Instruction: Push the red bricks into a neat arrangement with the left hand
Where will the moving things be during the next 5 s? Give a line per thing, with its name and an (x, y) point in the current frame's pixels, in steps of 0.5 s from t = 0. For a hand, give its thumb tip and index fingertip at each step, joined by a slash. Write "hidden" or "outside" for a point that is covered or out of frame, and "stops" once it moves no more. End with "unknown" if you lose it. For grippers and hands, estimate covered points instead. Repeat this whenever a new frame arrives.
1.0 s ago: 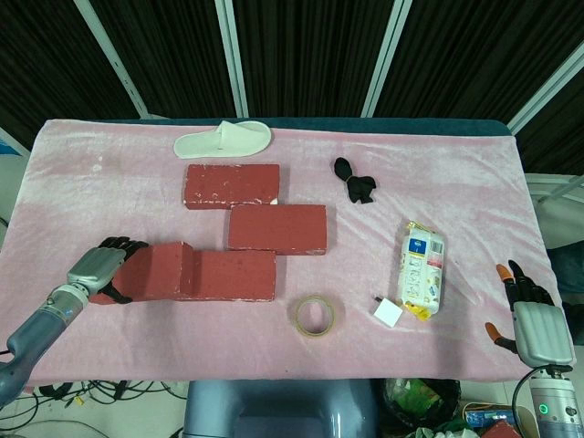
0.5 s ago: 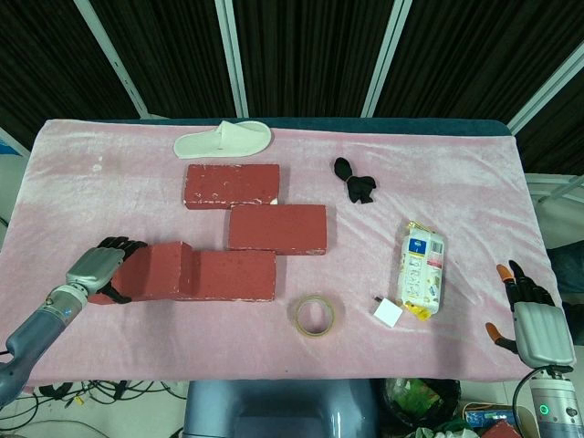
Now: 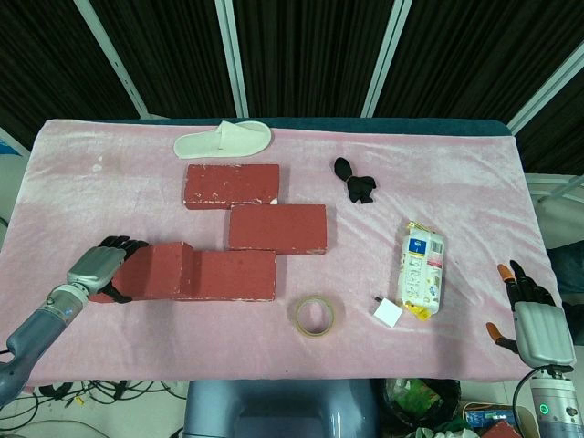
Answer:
red brick: (142, 272) (137, 248) (151, 220) (168, 216) (170, 223) (173, 223) (177, 224) (179, 225) stops
left robot hand: (130, 299)/(148, 244) (123, 277)/(140, 221) (137, 247)/(156, 191) (159, 240)/(177, 187) (163, 246)/(181, 194) (167, 246)/(184, 195) (171, 247)/(188, 195) (174, 248)/(191, 195) (179, 251)/(195, 197) (155, 249)/(169, 188) (119, 253)/(129, 186)

